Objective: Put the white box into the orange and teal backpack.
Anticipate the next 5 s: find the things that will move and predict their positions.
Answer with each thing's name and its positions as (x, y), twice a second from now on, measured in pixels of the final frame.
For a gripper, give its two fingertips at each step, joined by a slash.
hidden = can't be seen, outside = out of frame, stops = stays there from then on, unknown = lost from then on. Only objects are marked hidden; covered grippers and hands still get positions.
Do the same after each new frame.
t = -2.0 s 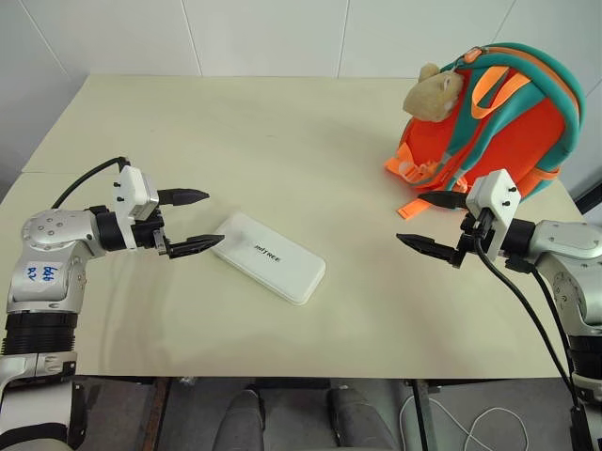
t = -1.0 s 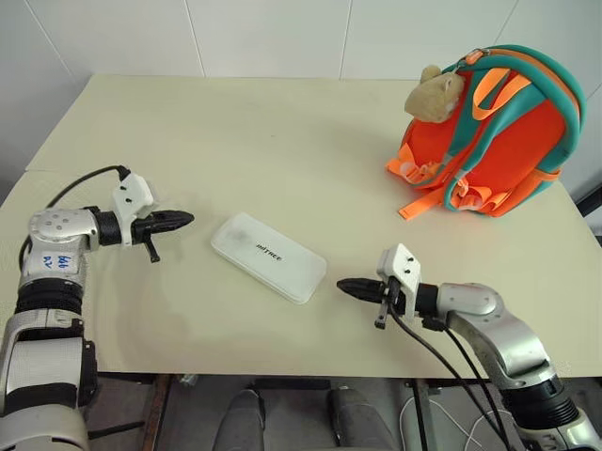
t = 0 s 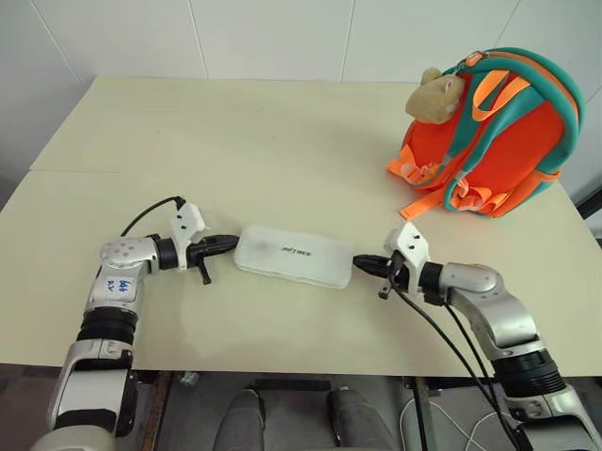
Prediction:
white box: (293, 256) (311, 259) (311, 259) (311, 259) (310, 259) (307, 259) (316, 258) (291, 236) (282, 236) (230, 202) (234, 168)
orange and teal backpack: (492, 132) (492, 132) (492, 132) (492, 132) (492, 132) (492, 132) (492, 132) (492, 132) (487, 123) (433, 142) (411, 166)
beige plush keychain: (434, 96) (434, 96) (434, 96) (434, 96) (434, 96) (434, 96) (434, 96) (434, 96) (427, 86) (349, 118) (337, 159)
left gripper: (239, 239)/(238, 242) (254, 248)/(253, 252) (260, 254)/(256, 257) (267, 259)/(260, 261) (279, 257)/(271, 261) (291, 255)/(283, 259) (293, 262)/(287, 265) (271, 241)/(266, 245) (263, 243)/(259, 247) (218, 212)/(215, 217) (214, 191)/(208, 194)
right gripper: (354, 258)/(353, 261) (369, 255)/(369, 258) (370, 257)/(363, 272) (370, 259)/(358, 286) (367, 254)/(351, 284) (363, 250)/(345, 280) (396, 237)/(376, 266) (465, 148)/(436, 168) (446, 125)/(423, 139) (374, 157)/(355, 159) (376, 196)/(360, 203)

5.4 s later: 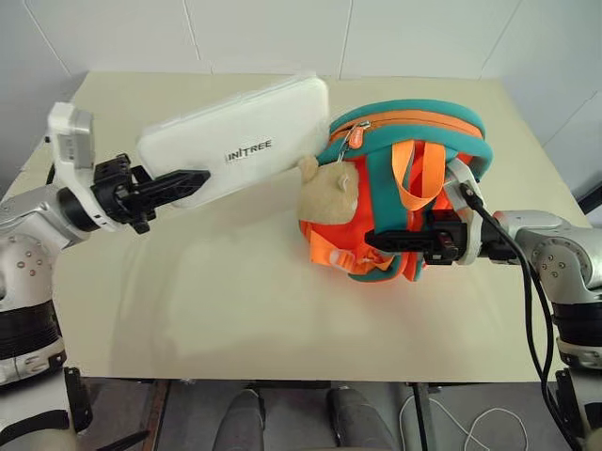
white box: (236, 141) (269, 160) (329, 160) hidden hidden hidden hidden hidden hidden hidden hidden
orange and teal backpack: (393, 186) (389, 182) (390, 177) (387, 178) (387, 178) (387, 178) (385, 177) (384, 177) (384, 177) (384, 177) (379, 176)
beige plush keychain: (328, 192) (322, 189) (319, 177) (308, 173) (313, 176) (324, 179) (328, 177) (328, 176) (330, 175) (332, 173) (288, 149)
left gripper: (211, 174)/(201, 175) (227, 163)/(230, 182) (299, 155)/(296, 178) (336, 160)/(332, 186) (290, 154)/(290, 194) (317, 158)/(315, 211) (319, 164)/(318, 186) (312, 162)/(312, 172) (320, 163)/(322, 185) (327, 163)/(331, 198) (273, 145)/(275, 168)
right gripper: (378, 226)/(365, 238) (374, 225)/(361, 236) (369, 218)/(356, 228) (363, 217)/(349, 226) (364, 216)/(351, 226) (365, 216)/(352, 225) (363, 215)/(350, 224) stops

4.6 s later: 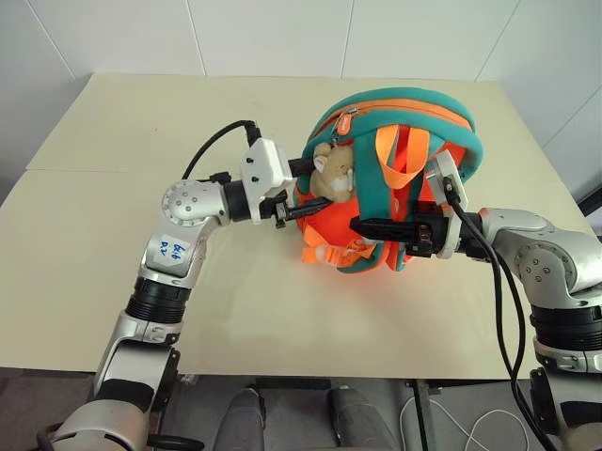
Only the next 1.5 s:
beige plush keychain: (332, 173) (277, 143) (276, 214) (268, 225)
left gripper: (328, 163)/(333, 200) (259, 140)/(261, 160) (265, 215)/(268, 225) (252, 213)/(261, 241)
right gripper: (363, 215)/(350, 224) (360, 214)/(347, 223) (363, 219)/(350, 228) (390, 214)/(368, 229)

